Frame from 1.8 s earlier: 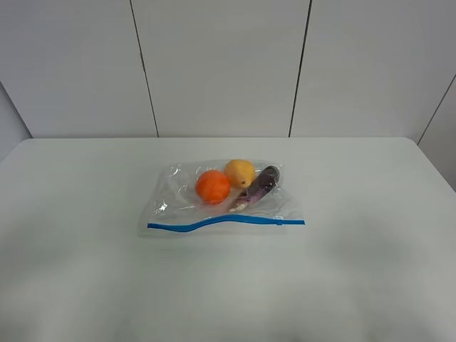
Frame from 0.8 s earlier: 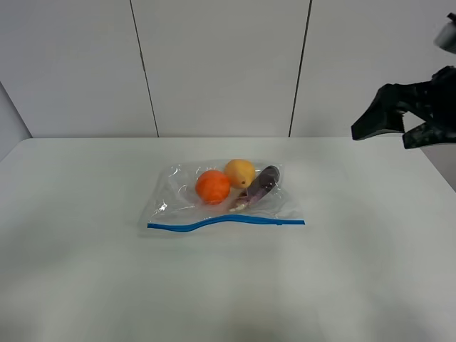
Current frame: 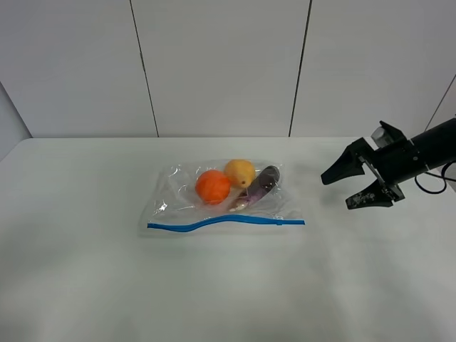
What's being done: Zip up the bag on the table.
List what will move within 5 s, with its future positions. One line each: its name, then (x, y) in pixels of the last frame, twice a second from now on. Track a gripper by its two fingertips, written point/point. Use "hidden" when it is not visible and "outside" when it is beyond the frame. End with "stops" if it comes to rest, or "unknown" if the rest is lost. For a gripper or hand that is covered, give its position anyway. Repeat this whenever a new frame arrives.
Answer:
clear zip bag with blue zipper and produce inside: (222, 196) (222, 196) (222, 196) (221, 196) (221, 197) (219, 189) (216, 179) (214, 172) stops
right gripper: (322, 180)/(347, 205) (296, 199)/(317, 225) (280, 210)/(297, 230) (285, 218)/(294, 230) (287, 220)/(292, 228) (282, 204)/(286, 211) (275, 182)/(278, 189) (270, 169)/(274, 176) stops

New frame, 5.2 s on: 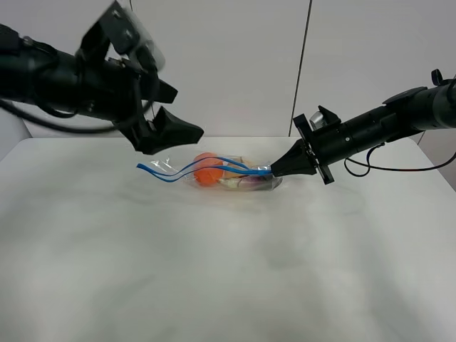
left gripper: (177, 92)/(204, 132) (210, 139)/(230, 174) (240, 164)/(256, 204) (261, 140)/(276, 185) (268, 144)/(277, 182) (270, 147)/(275, 178) (268, 151)/(271, 172) (266, 155)/(268, 165) (263, 158)/(264, 161) (251, 149)/(253, 153) (250, 151)/(252, 155)
right gripper: (271, 167)/(274, 175) (271, 167)/(274, 175) (271, 167)/(274, 175) (268, 162)/(271, 169) (268, 160)/(271, 167) stops

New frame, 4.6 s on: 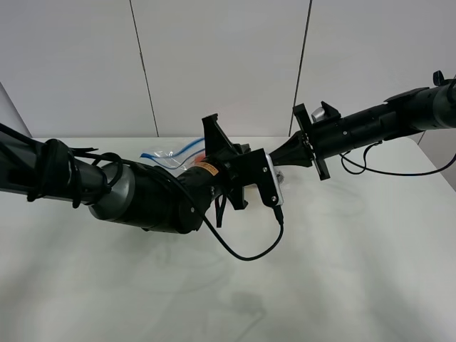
clear zip bag with blue zipper and produce inside: (216, 164) (216, 167) (220, 165) (219, 165) (219, 165) (219, 165) (219, 164) (219, 165) (219, 165) (221, 163) (231, 160)
left gripper: (248, 148)/(250, 151) (250, 152)/(252, 157) (250, 148)/(259, 172) (260, 149)/(264, 175) (267, 141)/(272, 167) (271, 142)/(274, 167) (259, 140)/(263, 159) (256, 150)/(258, 156) (255, 153)/(256, 156) (242, 146)/(243, 149) (225, 140)/(226, 143)
right gripper: (268, 156)/(271, 164) (269, 158)/(272, 166) (274, 154)/(277, 162) (273, 153)/(276, 161) (273, 153)/(276, 161) (273, 153)/(276, 161) (273, 152)/(276, 160) (273, 152)/(276, 160) (273, 152)/(276, 160) (271, 149)/(274, 157) (276, 141)/(278, 149)

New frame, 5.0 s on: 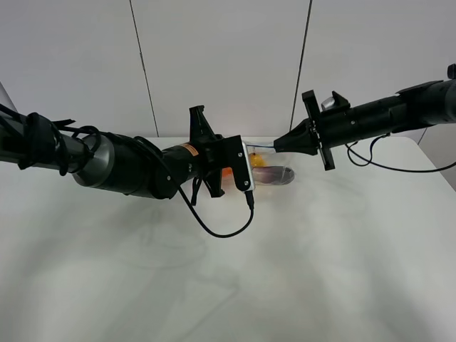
clear zip bag with blue zipper and produce inside: (229, 160) (249, 154) (254, 150) (254, 150) (258, 151) stops
left gripper: (226, 140)/(227, 143) (213, 134)/(215, 137) (187, 126)/(189, 129) (175, 125)/(177, 129) (171, 125)/(175, 133) (165, 128)/(168, 138) (155, 132)/(154, 143) (142, 132)/(144, 157) (88, 128)/(110, 143) (34, 125)/(77, 128) outside
right gripper: (274, 143)/(276, 150) (300, 121)/(302, 129) (306, 116)/(308, 125) (307, 116)/(309, 125) (309, 115)/(311, 124) stops

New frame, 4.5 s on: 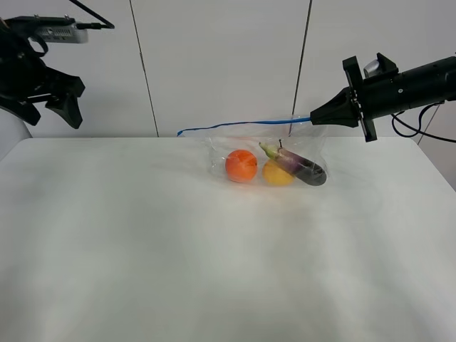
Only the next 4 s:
clear zip bag with blue zipper and produce inside: (260, 151) (260, 151) (261, 152) (261, 152) (242, 177) (223, 204) (217, 212) stops
right gripper: (311, 115)/(312, 124) (311, 115)/(312, 124) (311, 115)/(312, 124) (311, 115)/(312, 124) (319, 130)/(337, 137) (328, 146)/(363, 150) (356, 181)/(391, 193) (391, 223)/(419, 248) (426, 266)/(447, 303)

